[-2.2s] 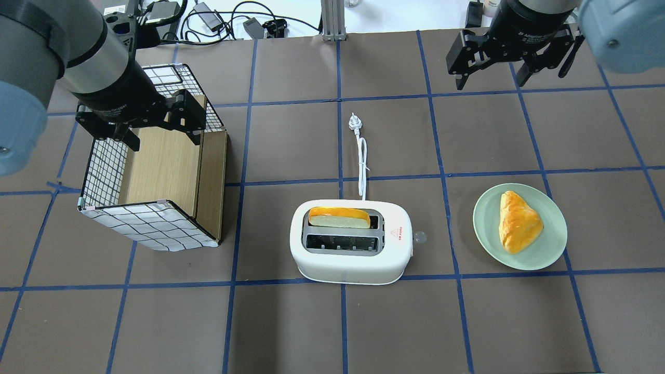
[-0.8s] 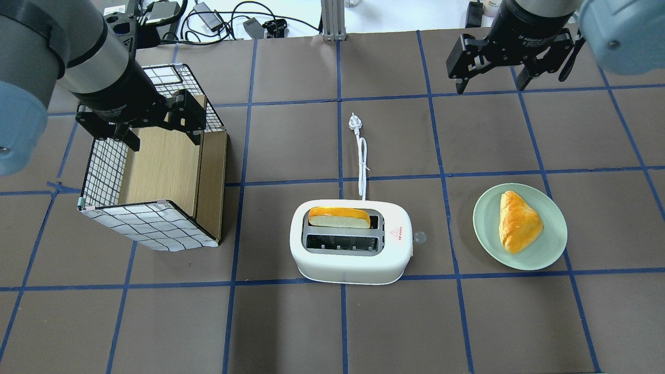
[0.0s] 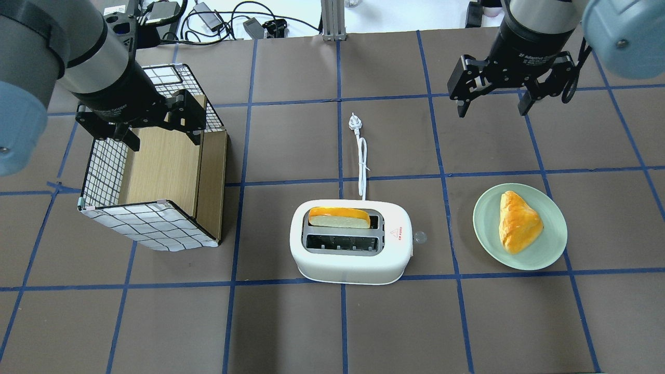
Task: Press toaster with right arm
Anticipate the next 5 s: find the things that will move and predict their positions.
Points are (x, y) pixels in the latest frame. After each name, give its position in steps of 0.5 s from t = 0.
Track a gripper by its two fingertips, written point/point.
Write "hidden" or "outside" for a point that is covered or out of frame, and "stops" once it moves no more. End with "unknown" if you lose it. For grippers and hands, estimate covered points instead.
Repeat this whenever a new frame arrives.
robot's right gripper: (463, 121)/(520, 120) (462, 146)/(514, 146) (456, 169)/(499, 169) (448, 206)/(454, 206) (435, 215)/(435, 215) (431, 229)/(431, 229) (423, 227)/(423, 227) (420, 231)/(420, 231) (421, 236)/(421, 236) stops

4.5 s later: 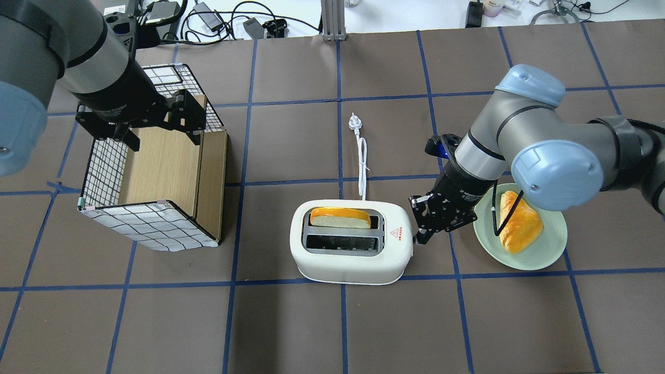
robot's right gripper: (420, 240)/(420, 240) (419, 241)/(420, 241) (419, 240)/(419, 240) (418, 240)/(418, 240) (419, 237)/(419, 237) (437, 193)/(438, 193) (473, 124)/(490, 125) (466, 61)/(522, 60) (465, 52)/(521, 47) (474, 57)/(528, 48) (483, 77)/(539, 69)

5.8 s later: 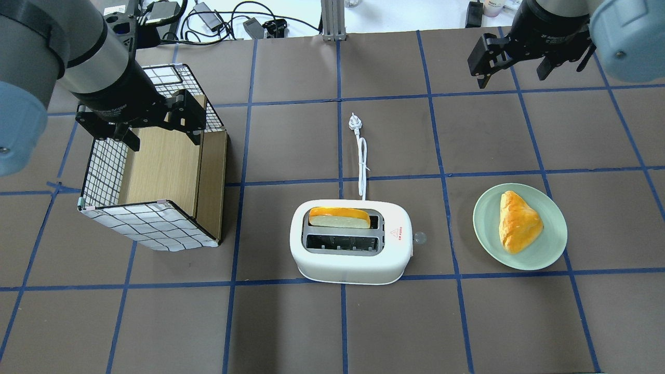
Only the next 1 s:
robot's right gripper: (483, 83)/(538, 75) (482, 80)/(538, 73) (470, 78)/(525, 73)

